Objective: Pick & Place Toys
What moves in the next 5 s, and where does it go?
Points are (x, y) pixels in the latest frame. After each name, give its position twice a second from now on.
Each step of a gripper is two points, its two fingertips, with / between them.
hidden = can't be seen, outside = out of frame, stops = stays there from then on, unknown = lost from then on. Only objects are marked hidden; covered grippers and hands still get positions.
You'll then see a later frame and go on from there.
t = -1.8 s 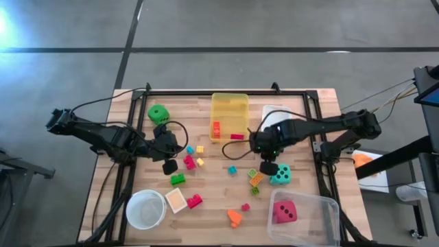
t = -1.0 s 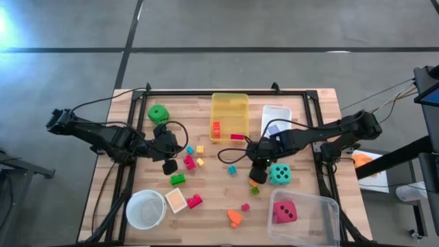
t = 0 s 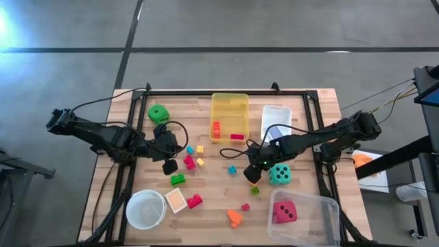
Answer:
robot's left gripper: (183, 149)/(183, 149) (185, 147)/(185, 147) (187, 148)/(187, 148) (183, 139)/(187, 149) (181, 137)/(188, 147) (184, 140)/(191, 150) (187, 141)/(193, 152) (187, 144)/(193, 153) (189, 150)/(192, 155) (187, 149)/(190, 154) (187, 143)/(189, 149)
robot's right gripper: (248, 174)/(255, 167) (246, 174)/(252, 166) (244, 175)/(247, 166) stops

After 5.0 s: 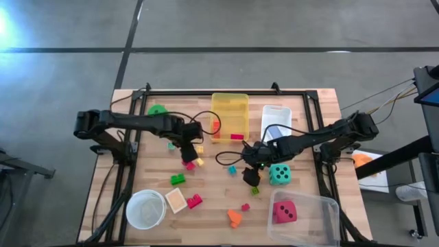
robot's left gripper: (187, 143)/(189, 149) (193, 130)/(195, 136) (202, 117)/(204, 123) (210, 116)/(211, 122) (217, 105)/(219, 110) (221, 112)/(223, 117) (218, 114)/(220, 118) (215, 119)/(217, 123) (215, 119)/(217, 124) (214, 119)/(217, 125) (213, 116)/(217, 125)

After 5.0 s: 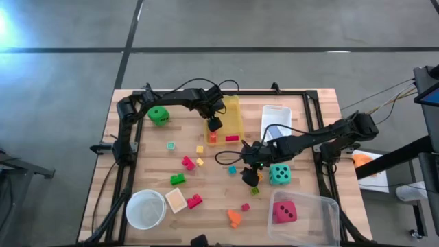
robot's left gripper: (213, 116)/(217, 125) (213, 112)/(220, 123) (195, 112)/(203, 125) (172, 120)/(184, 130) (160, 134)/(175, 140) (162, 141)/(176, 146) (164, 144)/(174, 147) (165, 147)/(176, 150) (169, 147)/(174, 149) (173, 143)/(178, 146) (197, 121)/(201, 125)

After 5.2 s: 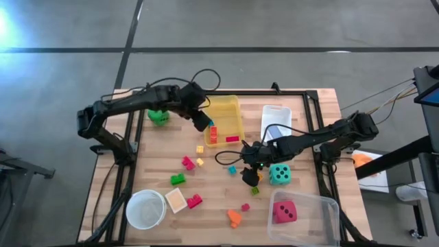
robot's left gripper: (200, 115)/(204, 119) (202, 112)/(206, 116) (210, 115)/(213, 119) (210, 113)/(213, 117) (210, 116)/(213, 120) (207, 119)/(210, 123) (206, 123)/(209, 126) (206, 122)/(210, 127) (203, 120)/(210, 130) (201, 116)/(210, 127) (194, 123)/(202, 136)

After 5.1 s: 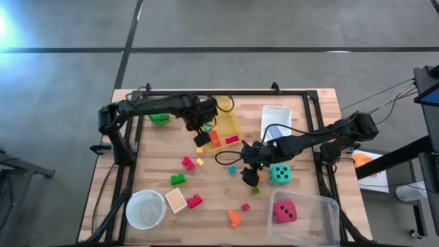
robot's left gripper: (194, 126)/(201, 140) (193, 141)/(197, 158) (176, 151)/(184, 166) (177, 166)/(180, 184) (170, 166)/(178, 182) (172, 165)/(178, 180) (171, 165)/(178, 180) (175, 170)/(178, 177) (175, 171)/(177, 176) stops

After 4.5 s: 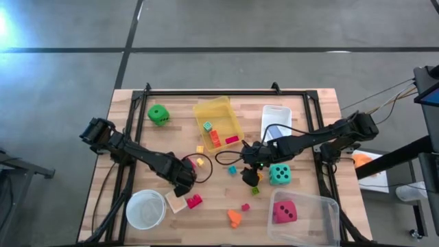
green toy brick: hidden hidden hidden hidden (200, 121) (203, 108) (206, 110) (206, 112) (203, 115) (201, 118) (201, 119)
robot's left gripper: (178, 176)/(179, 176) (178, 173)/(178, 173) (186, 163)/(186, 163) (190, 140)/(190, 140) (200, 116)/(200, 117) (204, 106)/(204, 106) (210, 108)/(210, 108) (211, 111)/(212, 111) (204, 113)/(204, 114) (203, 116)/(203, 116) (203, 116)/(204, 117)

